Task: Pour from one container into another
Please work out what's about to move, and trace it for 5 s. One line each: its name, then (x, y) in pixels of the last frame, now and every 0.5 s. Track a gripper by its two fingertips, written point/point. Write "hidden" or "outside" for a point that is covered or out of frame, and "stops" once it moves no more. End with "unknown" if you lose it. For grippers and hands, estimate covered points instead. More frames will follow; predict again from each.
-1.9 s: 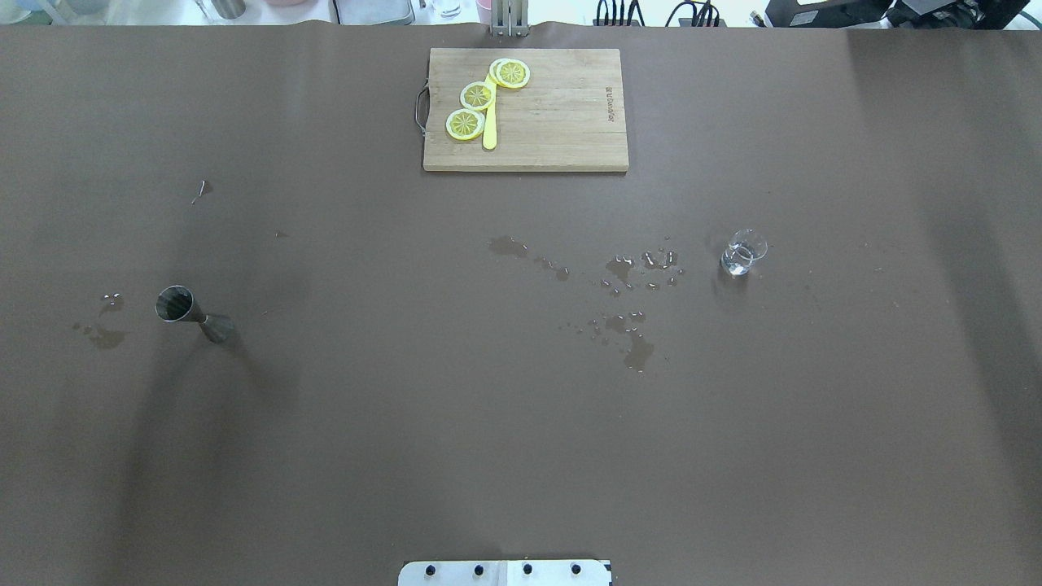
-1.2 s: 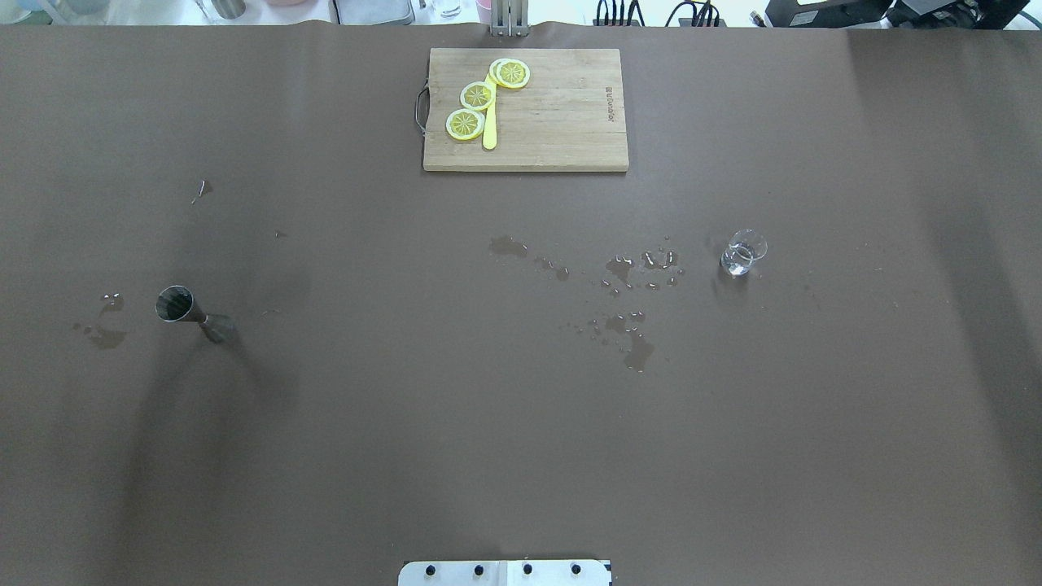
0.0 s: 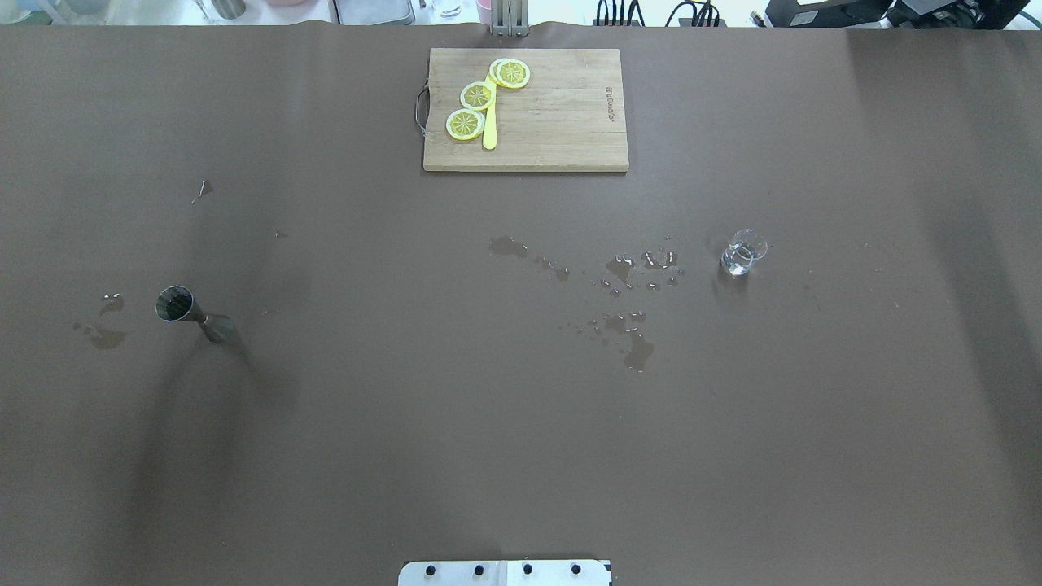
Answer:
robot's left gripper: outside outside outside outside (22, 283)/(93, 254) (107, 317)/(176, 286) (121, 335)/(192, 311) (149, 367)/(215, 343) (148, 373)/(209, 349) (148, 353)/(210, 334) (161, 348)/(222, 333)
robot's right gripper: outside outside outside outside (995, 139)/outside (924, 171)/(956, 132) (880, 199)/(898, 152) (834, 227)/(843, 177) (814, 247)/(821, 199) (804, 253)/(812, 205) (783, 270)/(792, 222)

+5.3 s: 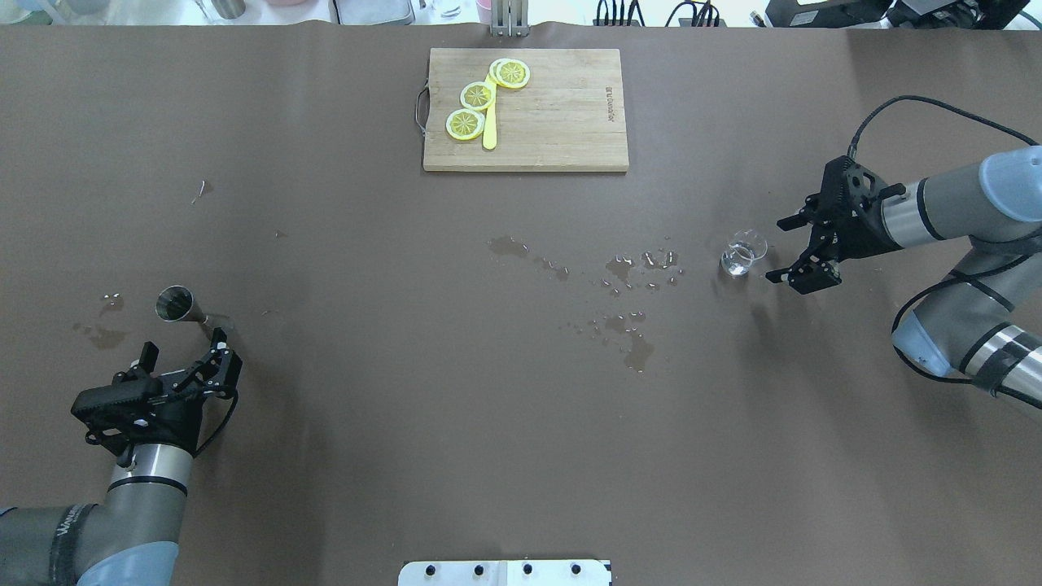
steel jigger: (194, 314) (194, 314) (194, 314) (193, 313) (193, 312) (195, 296) (205, 252) (256, 205) (340, 176) (406, 181) (454, 196)
robot's left gripper: (157, 343)/(221, 330) (168, 332)/(231, 320) (169, 317)/(227, 304) (173, 313)/(224, 302) (185, 309)/(221, 301) (192, 296)/(206, 294) (191, 247)/(206, 246) (257, 208)/(271, 210) (349, 175)/(363, 181) (413, 183)/(425, 191) (446, 196)/(456, 206)
robot's right gripper: (769, 275)/(779, 228) (755, 273)/(766, 224) (756, 276)/(765, 226) (760, 283)/(769, 233) (754, 281)/(763, 232) (745, 276)/(755, 228) (737, 274)/(746, 228) (735, 274)/(745, 229) (733, 276)/(743, 231) (730, 276)/(739, 236) (727, 274)/(734, 241)

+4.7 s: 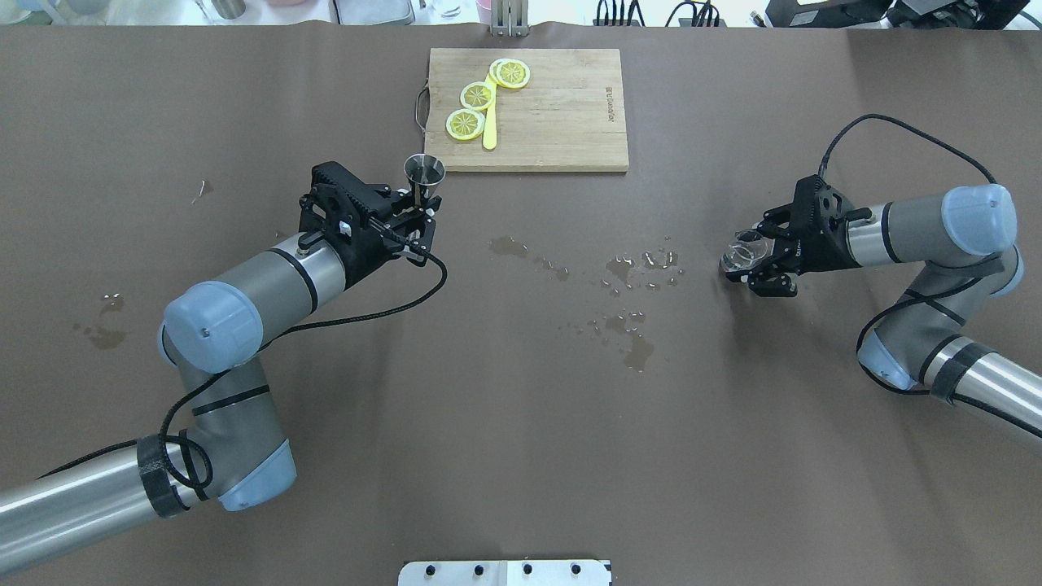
steel jigger: (427, 184) (466, 202) (506, 220) (542, 244) (544, 258) (544, 261) (544, 262) (544, 262) (544, 262) (537, 252) (530, 242)
small clear glass cup: (744, 254) (742, 252) (740, 250) (758, 211) (773, 188) (783, 184) (785, 185) (775, 184) (755, 164) (736, 149) (702, 154)
robot's left gripper: (427, 190)/(438, 199) (459, 200)/(469, 210) (523, 229)/(532, 241) (547, 250)/(556, 262) (548, 265)/(557, 277) (547, 268)/(556, 280) (548, 269)/(557, 281) (548, 270)/(557, 281) (548, 270)/(557, 281) (539, 256)/(548, 268) (534, 248)/(543, 259)
robot's right gripper: (729, 276)/(738, 237) (726, 270)/(732, 245) (725, 267)/(731, 242) (737, 233)/(743, 206) (750, 210)/(757, 182) (764, 207)/(772, 179) (759, 209)/(766, 181) (755, 213)/(759, 184) (737, 196)/(741, 166) (711, 176)/(716, 145) (687, 189)/(691, 154)

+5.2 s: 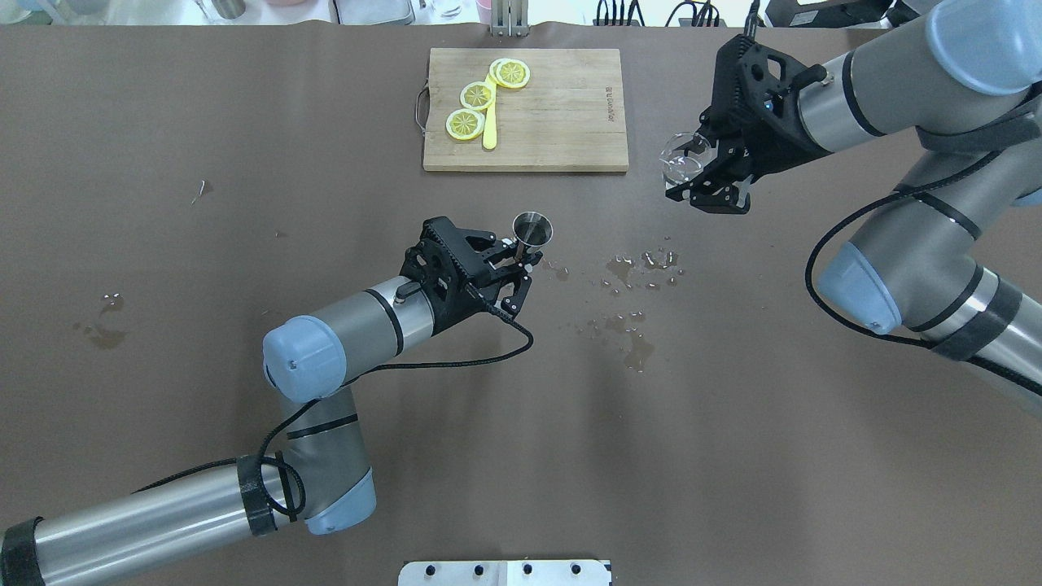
small clear glass cup: (685, 160) (655, 168) (625, 176) (601, 183) (596, 185) (590, 187) (586, 189) (588, 191) (589, 193) (576, 184) (572, 180)
robot's right gripper: (671, 194)/(675, 159) (643, 204)/(643, 167) (615, 212)/(615, 176) (603, 216)/(603, 180) (593, 220)/(593, 184) (595, 227)/(595, 192) (596, 227)/(593, 192) (601, 228)/(593, 193) (608, 226)/(598, 192) (596, 218)/(587, 185) (593, 215)/(585, 182)

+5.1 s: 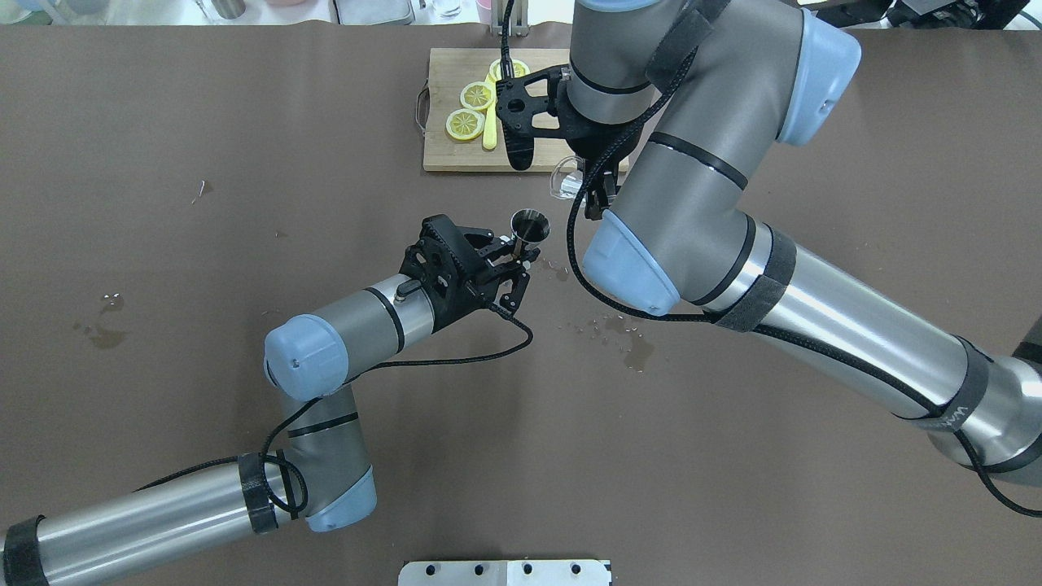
robot's right gripper: (593, 215)/(585, 182) (595, 216)/(588, 183) (599, 227)/(592, 194) (596, 244)/(588, 211) (589, 242)/(581, 210) (586, 240)/(580, 208) (582, 238)/(577, 206) (585, 242)/(580, 210) (584, 246)/(580, 215) (577, 242)/(574, 211) (572, 239)/(569, 209)

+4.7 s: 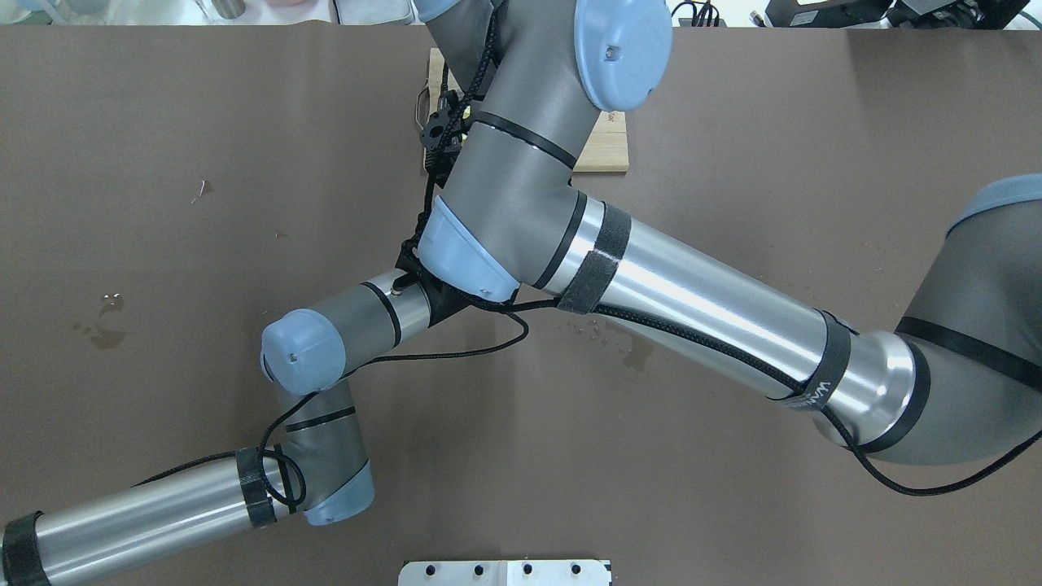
robot's right gripper: (574, 241)/(571, 210) (572, 239)/(569, 209) (571, 238)/(569, 208) (571, 235)/(569, 205) (569, 230)/(568, 200) (566, 215)/(564, 184) (571, 184)/(569, 151) (611, 165)/(605, 132) (673, 140)/(664, 106) (726, 114)/(718, 82) (770, 116)/(761, 86)

